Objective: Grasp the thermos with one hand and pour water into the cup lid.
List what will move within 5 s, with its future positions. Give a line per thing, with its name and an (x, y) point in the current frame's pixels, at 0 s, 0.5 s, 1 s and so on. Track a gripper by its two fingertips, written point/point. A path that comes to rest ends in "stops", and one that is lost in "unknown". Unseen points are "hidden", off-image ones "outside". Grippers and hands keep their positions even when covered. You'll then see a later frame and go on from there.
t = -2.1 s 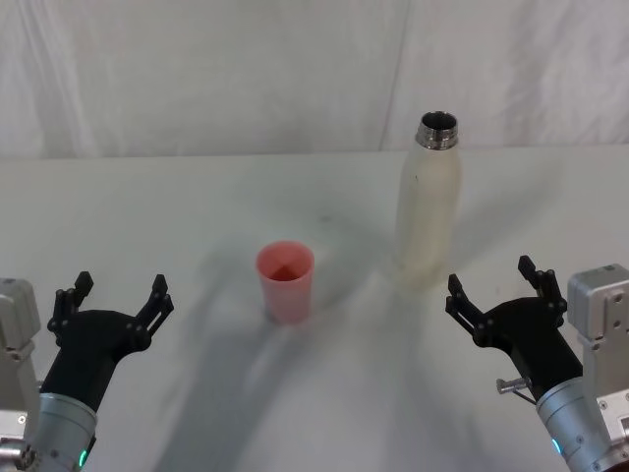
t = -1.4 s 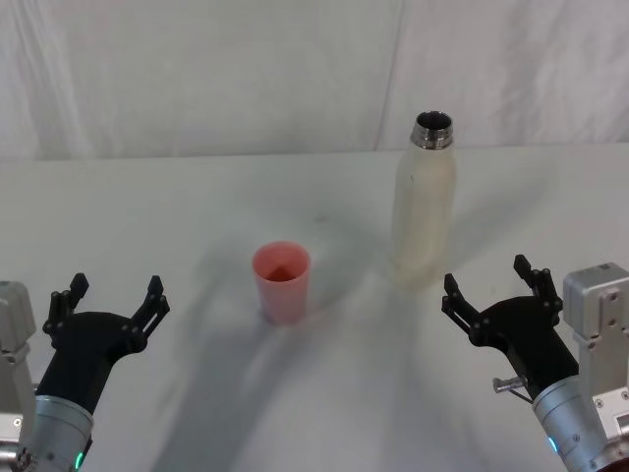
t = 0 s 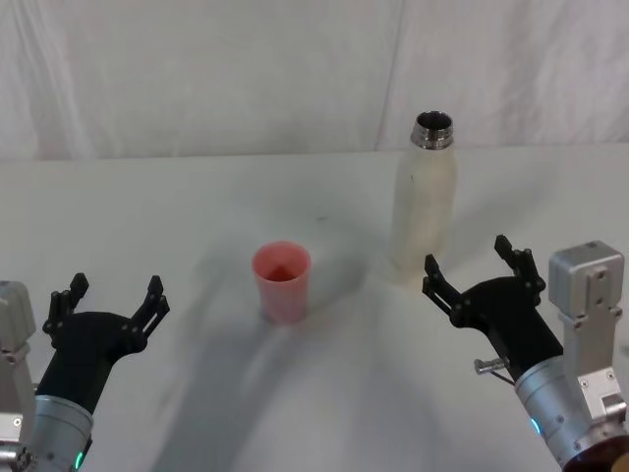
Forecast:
robot's right gripper: (421, 255)/(488, 238) (414, 243)/(477, 223) (416, 223)/(476, 205) (410, 214)/(469, 196) (402, 214)/(458, 195) (394, 210)/(449, 192) (388, 206)/(441, 188) stops

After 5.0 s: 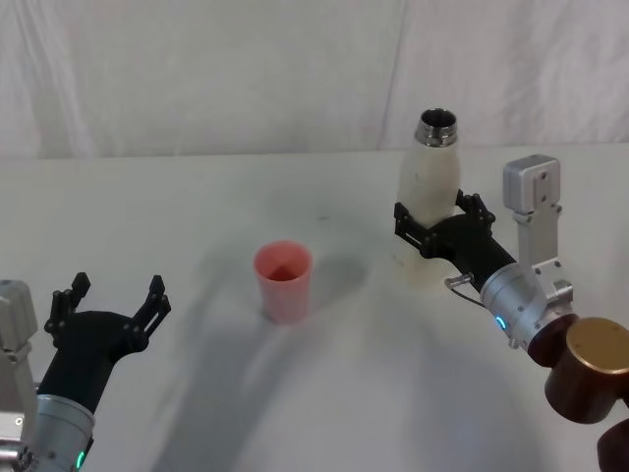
cream thermos bottle: (429, 204) (410, 181) (395, 189) (379, 203) (378, 209) (379, 210) (376, 206) (372, 204) (375, 201) (378, 196) (376, 193)
robot's right gripper: (387, 203)/(437, 187) (367, 194)/(416, 155) (361, 210)/(399, 157) (349, 227)/(375, 173) (351, 238)/(372, 184) (351, 234)/(368, 181) (349, 228)/(362, 176) (345, 227)/(355, 176) (351, 224)/(357, 173) (355, 219)/(361, 169) (356, 215)/(361, 166)

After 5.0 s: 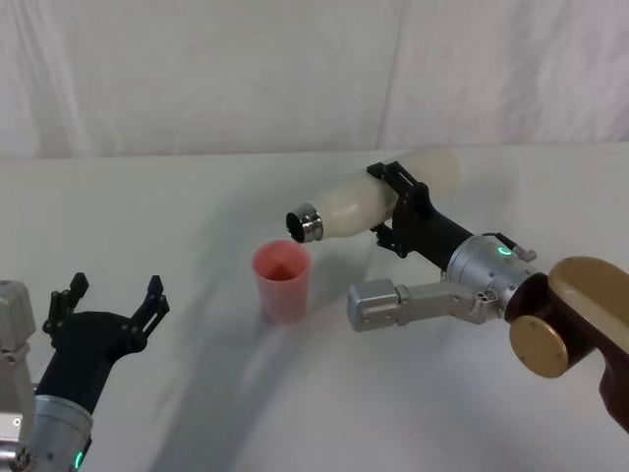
cream thermos bottle: (376, 194) (376, 190) (375, 189) (374, 190) (375, 191) (376, 192) (377, 193) (390, 188) (406, 183) (423, 177) (434, 186)
robot's right gripper: (356, 216)/(361, 166) (356, 213)/(359, 164) (357, 213)/(360, 164) (355, 213)/(358, 164) (356, 214)/(359, 165) (358, 216)/(360, 167) (358, 216)/(361, 166) (352, 220)/(364, 168) (355, 207)/(388, 154) (386, 188)/(437, 156) (395, 192)/(447, 171)

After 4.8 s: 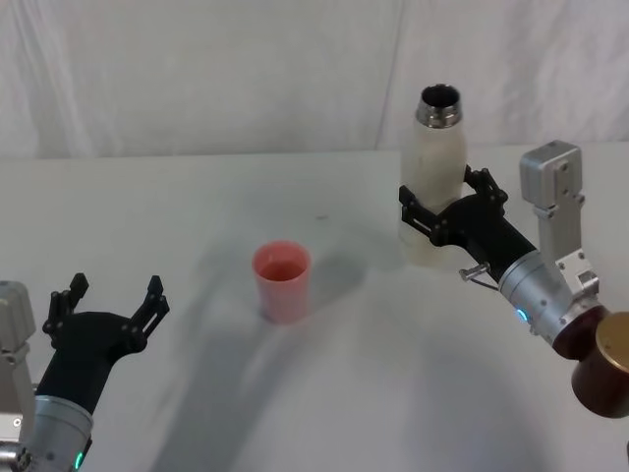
cream thermos bottle: (433, 180) (435, 196) (434, 206) (433, 206) (432, 206) (435, 206) stops
robot's right gripper: (395, 187)/(447, 165) (397, 201)/(449, 181) (396, 210)/(447, 191) (393, 208)/(443, 190) (393, 209)/(443, 190) (392, 209)/(444, 190) (392, 209)/(444, 190) (404, 225)/(456, 206) (422, 243)/(476, 223) (450, 247)/(508, 231) (448, 248)/(509, 226)

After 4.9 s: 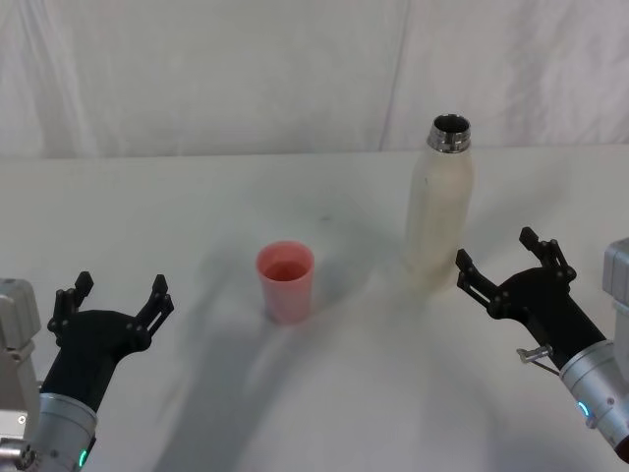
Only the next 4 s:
robot's right gripper: (448, 248)/(508, 228) (442, 253)/(503, 228) (431, 268)/(490, 243) (426, 270)/(485, 247) (440, 270)/(500, 248) stops

